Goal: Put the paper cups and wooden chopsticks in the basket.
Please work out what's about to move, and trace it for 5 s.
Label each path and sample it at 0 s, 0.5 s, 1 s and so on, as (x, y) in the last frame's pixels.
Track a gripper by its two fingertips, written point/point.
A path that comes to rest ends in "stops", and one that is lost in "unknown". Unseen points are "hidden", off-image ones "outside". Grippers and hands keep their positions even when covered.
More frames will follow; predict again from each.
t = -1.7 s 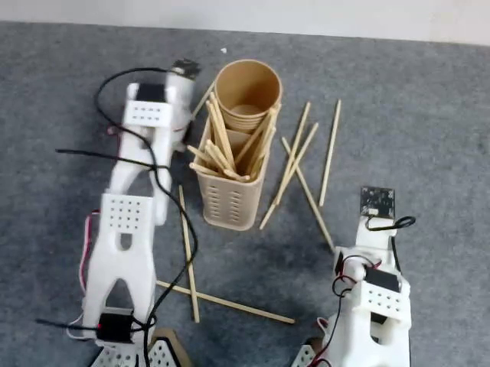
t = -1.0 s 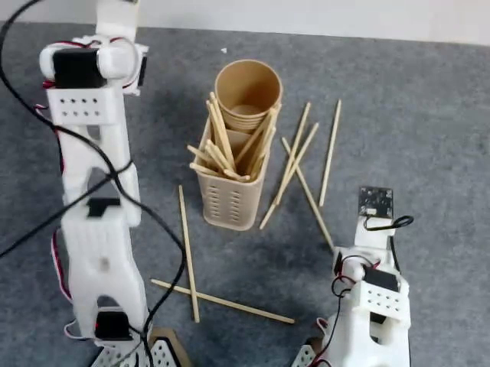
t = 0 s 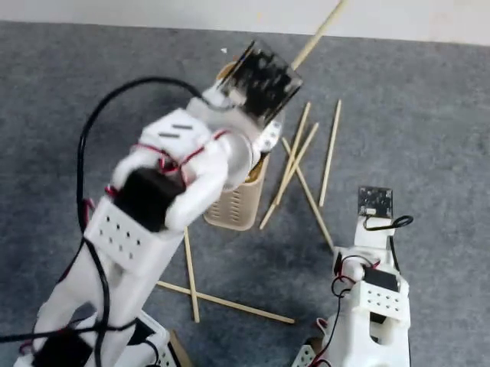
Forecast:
wooden chopstick: (287, 76) (262, 131) (252, 153) stops
wooden chopstick: (292, 69) (303, 164) (308, 207) stops
wooden chopstick: (188, 254) (188, 254) (188, 254) (188, 254) (188, 254) (188, 254) (195, 247) (199, 242) (202, 239) stops
wooden chopstick: (223, 301) (223, 301) (223, 301) (223, 301) (223, 301) (223, 301) (230, 290) stops
left gripper: (260, 102)/(266, 106) (242, 104)/(262, 113) (179, 107)/(210, 114) (122, 170)/(142, 173) (170, 243)/(170, 266) (188, 261)/(188, 289) (196, 258)/(196, 281) (207, 252)/(208, 278) (218, 247)/(219, 276) (217, 248)/(217, 274) (211, 246)/(211, 267)

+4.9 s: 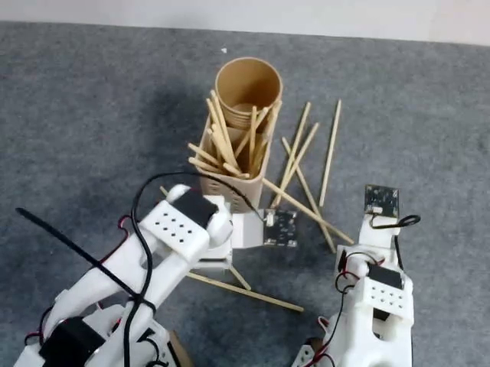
wooden chopstick: (205, 239) (205, 238) (205, 237) (204, 236) (217, 218) (230, 200) (243, 230) stops
left gripper: (210, 246)/(210, 268) (216, 246)/(215, 263) (222, 247)/(220, 258) (227, 247)/(226, 254) (239, 227)/(238, 234) (251, 206)/(251, 213) (264, 130)/(266, 136) (279, 183)/(279, 194) (219, 257)/(219, 280) (201, 265)/(202, 289) (200, 270)/(200, 290)

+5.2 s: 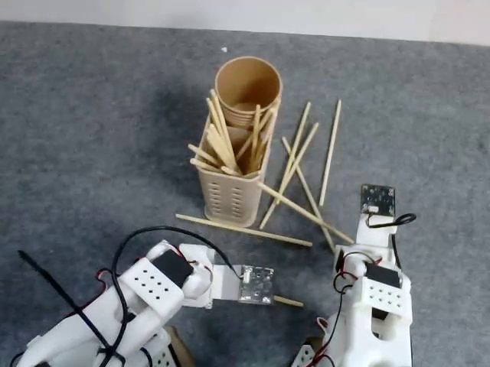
wooden chopstick: (233, 287) (231, 288) (231, 288) (232, 287) (244, 267) (291, 193) (292, 90) (252, 63) (243, 89) (230, 105) (230, 105)
left gripper: (201, 274)/(200, 291) (207, 271)/(207, 288) (205, 271)/(205, 291) (215, 267)/(214, 289) (233, 261)/(232, 270) (274, 192)/(275, 200) (272, 101)/(276, 107) (243, 76)/(249, 79) (234, 92)/(248, 95) (218, 79)/(243, 85) (217, 50)/(243, 55)

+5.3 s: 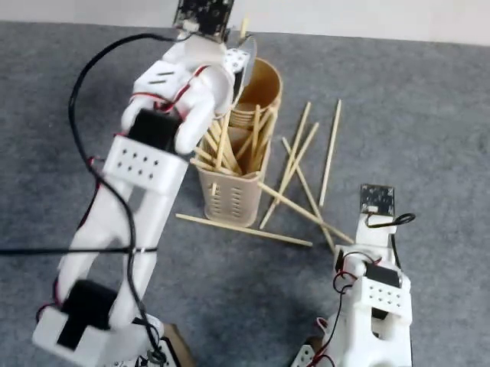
beige plastic basket: (237, 159) (235, 143) (233, 125) (232, 106) (246, 111) (259, 107) (272, 99) (285, 90) (270, 103) (254, 116) (234, 109)
stack of brown paper cups: (247, 96) (248, 85) (247, 73) (242, 61) (258, 61) (272, 57) (286, 49) (300, 42) (284, 52) (267, 63) (241, 63)
wooden chopstick: (254, 149) (241, 138) (229, 126) (226, 117) (237, 121) (250, 114) (265, 101) (279, 88) (263, 102) (247, 116) (227, 121)
wooden chopstick: (305, 213) (291, 229) (279, 242) stops
wooden chopstick: (230, 105) (231, 89) (230, 74) (229, 65) (243, 65) hidden hidden hidden hidden hidden hidden
bundle of wooden chopsticks: (230, 151) (224, 139) (218, 127) (216, 114) (229, 115) (241, 110) (253, 99) (264, 88) (246, 99) (227, 111) (210, 113)
left gripper: (227, 33)/(253, 36) (232, 32)/(251, 34) (237, 29)/(249, 32) (245, 23)/(252, 27) (263, 23)/(270, 27) (279, 19)/(285, 23) (293, 14)/(299, 18) (307, 8)/(313, 12) (286, 12)/(292, 16) (264, 17)/(271, 21) (240, 20)/(247, 24)

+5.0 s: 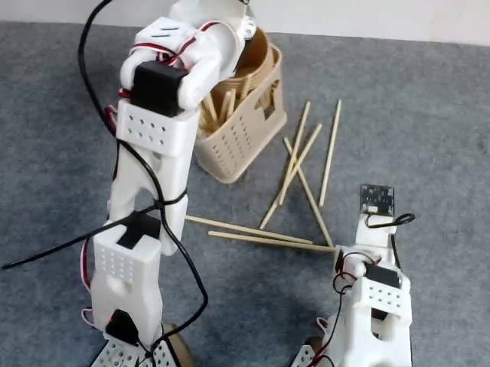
beige plastic basket: (234, 109) (230, 115) (227, 119) (230, 125) (239, 131) (248, 135) (248, 135) (248, 135) (248, 135) (250, 131) (255, 121)
stack of brown paper cups: (241, 63) (235, 69) (231, 77) (237, 87) (254, 91) (270, 91) (270, 90) (270, 89) (270, 88) (273, 85) (281, 79)
wooden chopstick: (227, 121) (227, 122) (224, 128) (223, 134) (229, 135) (237, 134) (237, 132) (236, 131) (236, 130) (237, 126) (242, 117)
wooden chopstick: hidden hidden hidden hidden hidden hidden hidden (233, 69) (233, 69) (238, 65) (250, 55)
bundle of wooden chopsticks: (210, 113) (203, 120) (198, 127) (198, 127) (207, 123) (218, 119) (216, 116) (215, 114) (214, 113) (217, 108) (223, 96)
left gripper: (240, 20)/(247, 24) (232, 26)/(239, 30) (227, 33)/(234, 37) (229, 26)/(241, 32) (244, 16)/(263, 23) (248, 21)/(271, 29) (185, 67)/(205, 72) (121, 113)/(138, 116) (98, 138)/(111, 138) (100, 144)/(112, 144) (100, 144)/(112, 144)
right gripper: (359, 271)/(350, 269) (359, 271)/(350, 269) (359, 271)/(350, 269) (359, 271)/(350, 269) (359, 271)/(350, 269) (359, 260)/(349, 259) (357, 207)/(344, 207) (355, 155)/(339, 155) (335, 99)/(310, 101) (317, 66)/(287, 68) (320, 69)/(297, 71)

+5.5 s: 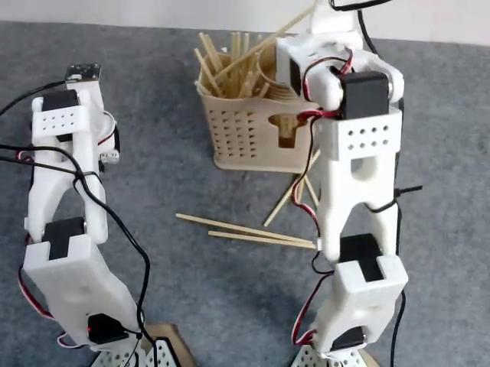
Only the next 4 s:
beige plastic basket: (260, 112) (260, 112) (256, 122) (225, 127) (211, 130) stops
stack of brown paper cups: (288, 73) (287, 77) (285, 90) (251, 98) (238, 104) stops
wooden chopstick: (246, 107) (244, 109) (239, 115) (206, 123) (192, 126) stops
wooden chopstick: (262, 44) (261, 46) (256, 62) (221, 70) (209, 75) (214, 75) (216, 72) stops
bundle of wooden chopsticks: (230, 84) (227, 86) (224, 99) (190, 111) (176, 115) (177, 112) stops
left gripper: (100, 144)/(112, 144) (100, 144)/(112, 144) (100, 144)/(112, 144) (100, 144)/(112, 144) (100, 144)/(112, 144) (98, 138)/(110, 138) (84, 115)/(96, 115) (55, 111)/(68, 111) (90, 187)/(103, 188)
right gripper: (323, 73)/(306, 74) (324, 88)/(312, 88) (322, 103)/(311, 103) (288, 106)/(278, 107) (275, 112)/(262, 114) (277, 115)/(260, 118) (314, 111)/(292, 115) (348, 168)/(326, 174) (341, 190)/(320, 196)

